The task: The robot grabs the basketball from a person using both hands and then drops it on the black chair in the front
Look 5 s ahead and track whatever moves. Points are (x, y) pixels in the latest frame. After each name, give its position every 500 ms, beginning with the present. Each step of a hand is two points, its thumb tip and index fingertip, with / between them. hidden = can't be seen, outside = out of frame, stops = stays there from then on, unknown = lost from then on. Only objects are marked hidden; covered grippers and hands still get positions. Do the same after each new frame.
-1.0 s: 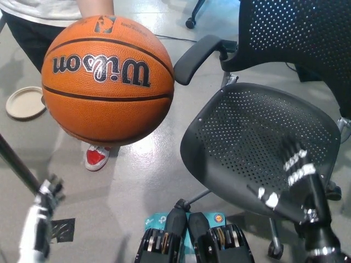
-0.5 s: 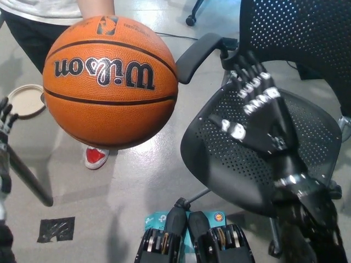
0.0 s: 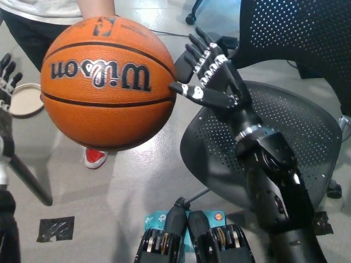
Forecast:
orange basketball: (109, 83) (105, 79) (107, 97) (115, 101) (130, 83) (177, 49) (244, 44) (275, 62) (278, 78) (285, 92) (280, 106)
left robot hand: (1, 94)/(8, 54) (6, 79)/(23, 50) (34, 84)/(37, 61) (64, 80)/(54, 61) (80, 59)/(68, 41) (130, 16)/(109, 10) (209, 1)/(185, 0) (250, 18)/(226, 23) (242, 28)/(221, 34) (190, 2)/(181, 0) (184, 5)/(178, 4)
right robot hand: (170, 85)/(196, 28) (157, 64)/(169, 27) (152, 81)/(165, 50) (158, 86)/(170, 61) (175, 67)/(190, 42) (229, 27)/(250, 11) (295, 15)/(318, 1) (324, 32)/(341, 30) (322, 48)/(342, 49) outside outside
person's hand: outside outside outside outside outside (160, 52)/(145, 88) (134, 44)/(110, 79) (120, 37)/(95, 72) (111, 39)/(88, 69) (94, 45)/(76, 68) (62, 35)/(72, 51)

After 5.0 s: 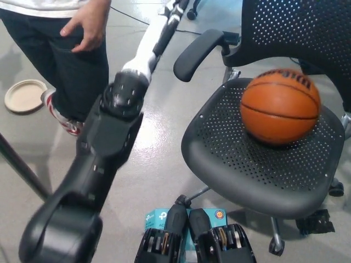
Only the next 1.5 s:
orange basketball: (280, 106) (282, 97) (286, 100) (286, 105)
left robot hand: (185, 0)/(178, 0) (167, 80)/(170, 60) (108, 174)/(114, 150) (82, 210)/(89, 190)
right robot hand: outside (295, 134)/(347, 90) (265, 201)/(300, 160) (259, 233)/(291, 192)
person's hand: (62, 35)/(72, 51) (61, 39)/(72, 48) (64, 41)/(77, 49) (58, 42)/(72, 54)

